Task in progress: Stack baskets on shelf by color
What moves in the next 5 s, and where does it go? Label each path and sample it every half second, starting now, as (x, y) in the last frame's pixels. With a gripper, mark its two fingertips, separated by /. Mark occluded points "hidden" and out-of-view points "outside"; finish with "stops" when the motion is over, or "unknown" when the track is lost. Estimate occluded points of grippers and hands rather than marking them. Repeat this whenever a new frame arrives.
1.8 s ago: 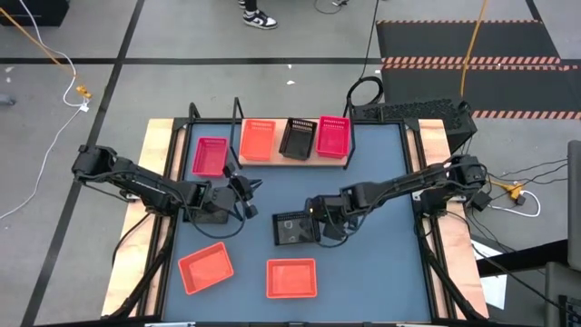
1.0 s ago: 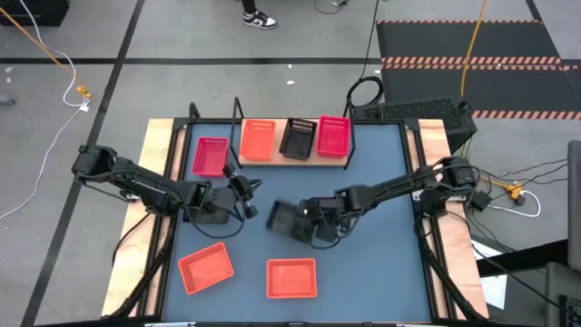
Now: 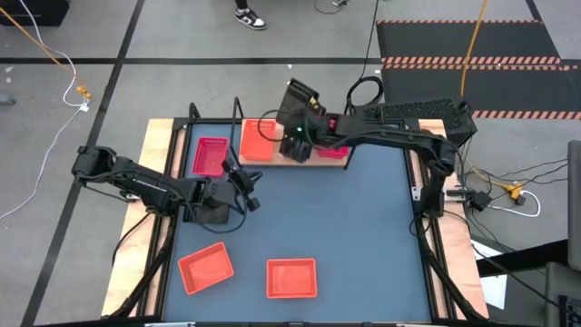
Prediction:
black plastic basket: (297, 104) (299, 120) (300, 128) (299, 134) stops
robot's left gripper: (262, 172)/(263, 174) (260, 173)/(261, 175) (260, 174)/(261, 176) (258, 176)/(259, 178) (255, 181)/(256, 183) (248, 188)/(249, 189) (256, 190)/(257, 191) (262, 192)/(263, 194) (261, 186)/(262, 187) (264, 190)/(265, 191) (272, 217)/(272, 219)
robot's right gripper: (293, 131)/(293, 131) (298, 145)/(298, 145) (300, 150)/(301, 147) (291, 149)/(294, 141) (280, 172)/(281, 164) (284, 200)/(283, 192) (292, 193)/(291, 184) (293, 186)/(293, 178) (294, 203)/(293, 195) (299, 235)/(297, 226) (314, 274)/(309, 265)

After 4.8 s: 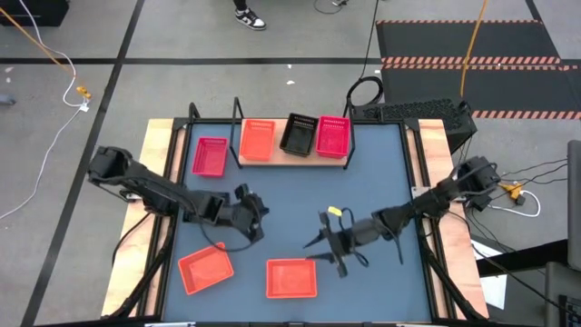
orange plastic basket: (291, 278) (291, 278) (291, 278) (290, 258) (288, 237) (283, 199) (265, 112) (261, 120) (260, 126) (260, 131) (260, 136)
robot's left gripper: (270, 209)/(270, 211) (272, 229)/(272, 231) (263, 251)/(263, 253) (258, 254)/(259, 256) (261, 248)/(261, 250) (262, 217)/(263, 219) (258, 201)/(259, 203) (240, 198)/(241, 200) (239, 204)/(240, 206) (239, 205)/(240, 207) (229, 210)/(230, 211)
robot's right gripper: (306, 257)/(303, 248) (321, 287)/(316, 279) (315, 282)/(310, 277) (313, 267)/(307, 264) (310, 269)/(309, 268) (292, 209)/(292, 209) (256, 136)/(256, 136) (259, 142)/(259, 142) (259, 147)/(259, 146) (259, 151)/(261, 145) (251, 187)/(250, 180)

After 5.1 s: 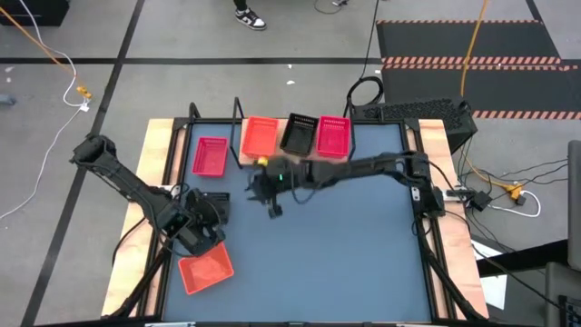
black plastic basket: (206, 208) (206, 208) (206, 208) (226, 197) (246, 186) (264, 172) (280, 152) (295, 132) (301, 127) (300, 130) (299, 134)
robot's left gripper: (225, 211)/(225, 213) (205, 203)/(207, 205) (205, 199)/(207, 200) (205, 197)/(207, 198) (207, 198)/(209, 200) (211, 201)/(212, 202) (217, 208)/(218, 209) stops
robot's right gripper: (246, 196)/(245, 189) (234, 204)/(230, 194) (233, 215)/(225, 204) (235, 215)/(231, 210) (259, 219)/(259, 218) (275, 171)/(275, 171) (295, 139)/(295, 139) (294, 141)/(294, 140) (296, 145)/(297, 144) (297, 156)/(299, 148) (262, 198)/(261, 188)

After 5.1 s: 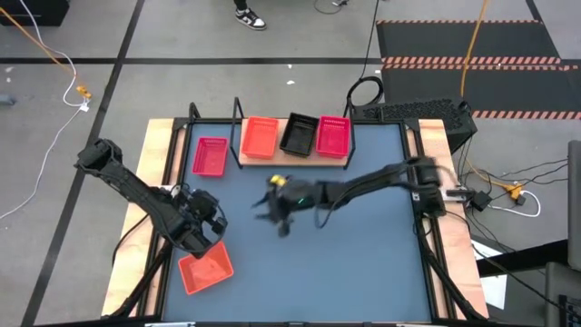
orange plastic basket: (205, 268) (205, 268) (202, 270) (202, 270) (202, 270) (201, 269) (200, 269) (203, 262) (218, 224) (246, 153) (259, 123)
robot's left gripper: (218, 201)/(219, 202) (216, 192)/(218, 193) (216, 194)/(217, 195) (211, 237)/(212, 239) (187, 290)/(186, 293) (184, 288)/(183, 291) (181, 279)/(172, 290) (184, 269)/(178, 274) (208, 258)/(207, 258) (238, 178)/(238, 178) (260, 139)/(260, 139)
robot's right gripper: (254, 215)/(253, 205) (233, 256)/(228, 253) (229, 251)/(224, 249) (247, 218)/(246, 211) (309, 191)/(309, 186) (310, 193)/(311, 188) (310, 200)/(310, 195) (309, 200)/(309, 194) (309, 198)/(309, 193) stops

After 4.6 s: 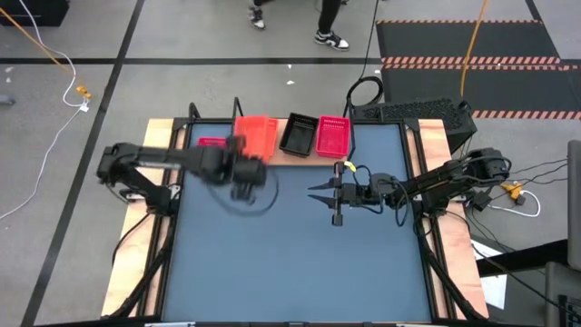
orange plastic basket: (251, 139) (261, 119) (261, 132) (260, 136) stops
pink plastic basket: (210, 156) (210, 156) (210, 156) (210, 156) (210, 156) (210, 156) (210, 156) (210, 156) (205, 153) (203, 153) (201, 164)
robot's left gripper: (248, 164)/(248, 164) (256, 141)/(256, 141) (255, 148)/(254, 150) (239, 132)/(241, 146) (213, 157)/(217, 169) (209, 167)/(214, 175) (213, 168)/(216, 177) (216, 166)/(223, 173) (209, 174)/(216, 181) (216, 174)/(222, 182) (216, 174)/(217, 175)

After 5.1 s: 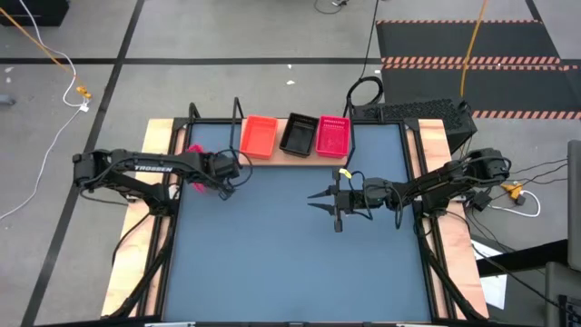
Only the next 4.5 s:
pink plastic basket: (201, 167) (244, 198) (257, 207) (260, 205) (263, 204) (272, 196) (300, 165) (328, 134) (333, 130) (332, 133)
robot's left gripper: (218, 178)/(218, 179) (261, 201)/(262, 201) (270, 216)/(271, 219) (256, 195)/(259, 206) (246, 179)/(250, 188) (246, 183)/(249, 191) stops
robot's right gripper: (307, 203)/(307, 198) (307, 203)/(307, 198) (289, 217)/(288, 212) (265, 233)/(261, 222) (263, 234)/(260, 225) (275, 226)/(275, 226) (309, 160)/(309, 160) (326, 146)/(326, 146) stops

